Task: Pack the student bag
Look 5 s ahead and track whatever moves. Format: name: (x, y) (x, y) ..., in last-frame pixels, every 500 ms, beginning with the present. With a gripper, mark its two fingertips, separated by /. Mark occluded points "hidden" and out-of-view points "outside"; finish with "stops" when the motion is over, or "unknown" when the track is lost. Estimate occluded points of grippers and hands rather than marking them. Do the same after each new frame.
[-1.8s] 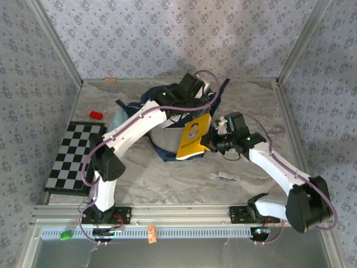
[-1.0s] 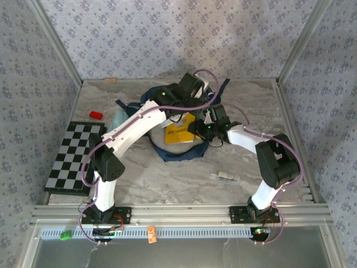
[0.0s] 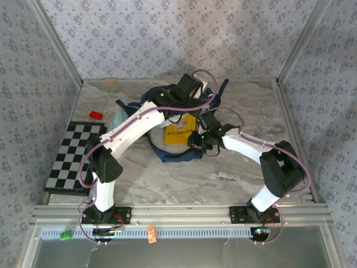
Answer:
navy blue backpack: (178, 119) (178, 119) (178, 119) (179, 119) (179, 119) (179, 119) (179, 119) (180, 119) (193, 113) (203, 110) (205, 110)
yellow book: (181, 127) (179, 121) (179, 117) hidden hidden hidden hidden hidden hidden hidden hidden
left gripper: (196, 114)/(199, 113) (196, 114)/(199, 113) (196, 114)/(199, 113) (193, 118)/(195, 115) (188, 124)/(189, 118) (175, 127)/(175, 118) (147, 117)/(146, 111) (146, 113)/(146, 110) (162, 119)/(163, 117) (174, 130)/(179, 124) (175, 135)/(182, 127)
right gripper: (188, 141)/(190, 146) (184, 138)/(186, 143) (184, 135)/(186, 140) (189, 137)/(190, 142) (195, 143)/(196, 149) (193, 149)/(194, 156) (173, 153)/(174, 159) (180, 146)/(181, 151) (208, 127)/(209, 131) (215, 124)/(216, 128) (202, 136)/(204, 141)

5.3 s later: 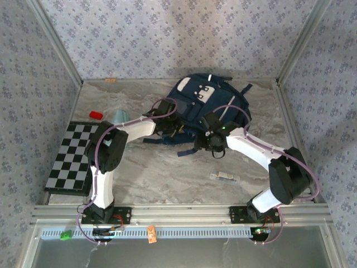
navy blue backpack: (206, 110) (209, 110) (210, 110) (209, 110) (204, 111) (199, 112) (196, 111) (194, 110) stops
left gripper: (176, 135)/(183, 127) (182, 132)/(187, 125) (184, 131)/(189, 125) (182, 131)/(187, 124) (174, 127)/(179, 121) (166, 123)/(170, 118) (165, 136)/(174, 124) (168, 143)/(178, 130) (177, 143)/(184, 133) (185, 142)/(190, 137) (178, 136)/(183, 131)
right gripper: (195, 143)/(196, 148) (192, 138)/(194, 142) (192, 135)/(193, 139) (194, 135)/(195, 139) (201, 140)/(202, 144) (208, 144)/(208, 149) (198, 144)/(198, 150) (192, 145)/(193, 151) (193, 145)/(194, 150) (194, 145)/(195, 150) (195, 142)/(195, 148)

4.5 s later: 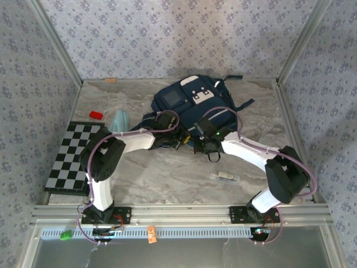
left gripper: (185, 142)/(190, 137) (178, 136)/(183, 131) (171, 130)/(176, 125) (164, 125)/(169, 119) (164, 125)/(169, 120) (164, 125)/(169, 120) (163, 126)/(168, 120) (160, 126)/(165, 121) (153, 125)/(159, 117) (156, 134)/(165, 121) (174, 147)/(182, 130)
right gripper: (194, 145)/(195, 150) (195, 142)/(195, 148) (195, 140)/(196, 145) (196, 137)/(196, 143) (192, 137)/(193, 143) (190, 138)/(191, 143) (193, 138)/(194, 143) (202, 137)/(203, 142) (192, 143)/(193, 148) (185, 145)/(185, 150) (184, 145)/(184, 150)

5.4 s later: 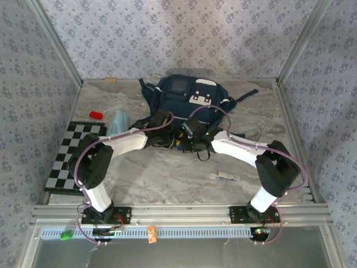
navy blue backpack: (187, 111) (186, 113) (183, 115) (181, 115) (180, 117) (184, 122) (186, 122) (190, 121) (193, 120) stops
left gripper: (177, 145)/(182, 134) (168, 142)/(172, 136) (159, 141)/(163, 134) (154, 141)/(158, 134) (149, 140)/(154, 133) (144, 139)/(152, 132) (149, 144)/(160, 133) (154, 143)/(161, 135) (158, 142)/(162, 137) (164, 142)/(166, 139) (176, 143)/(176, 140)
right gripper: (183, 145)/(184, 150) (187, 146)/(188, 151) (200, 140)/(201, 145) (206, 133)/(207, 138) (206, 134)/(207, 138) (202, 136)/(203, 141) (194, 115)/(196, 122) (196, 115)/(198, 123) (197, 115)/(201, 124) (198, 115)/(203, 124) (199, 113)/(204, 122)

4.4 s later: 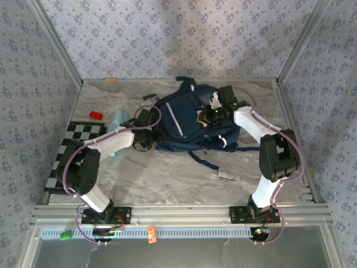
left gripper: (162, 141)/(163, 138) (174, 143)/(174, 140) (186, 145)/(184, 141) (193, 145)/(190, 142) (193, 144)/(189, 141) (194, 143)/(187, 140) (195, 147)/(189, 142) (194, 142)/(189, 138) (197, 139)/(192, 135) (198, 136)/(195, 133) (198, 133)/(195, 131)
right gripper: (198, 115)/(203, 125) (199, 113)/(204, 123) (200, 112)/(205, 121) (200, 110)/(205, 120) (198, 110)/(203, 119) (196, 109)/(201, 119) stops

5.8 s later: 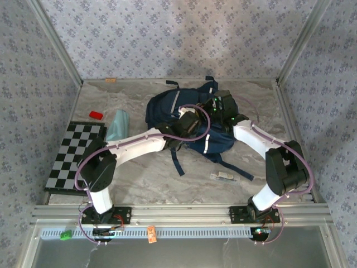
navy blue backpack: (191, 121) (191, 121) (191, 121) (193, 122) (192, 120) (189, 116) (188, 115) (188, 114) (190, 114) (195, 115) (196, 115)
left gripper: (194, 133)/(192, 131) (188, 134)/(186, 132) (182, 134)/(180, 132) (175, 134)/(174, 131) (180, 136)/(180, 132) (193, 140)/(194, 136) (197, 141)/(198, 137) (191, 141)/(192, 137) (181, 140)/(182, 137) (182, 138)/(183, 134) (198, 137)/(199, 134)
right gripper: (194, 109)/(199, 118) (194, 110)/(199, 119) (193, 114)/(199, 123) (190, 131)/(199, 140) (196, 133)/(206, 142) (210, 126)/(217, 133) (208, 128)/(214, 135) (202, 132)/(207, 137) (206, 125)/(212, 131) (217, 119)/(225, 126) (212, 125)/(222, 137)

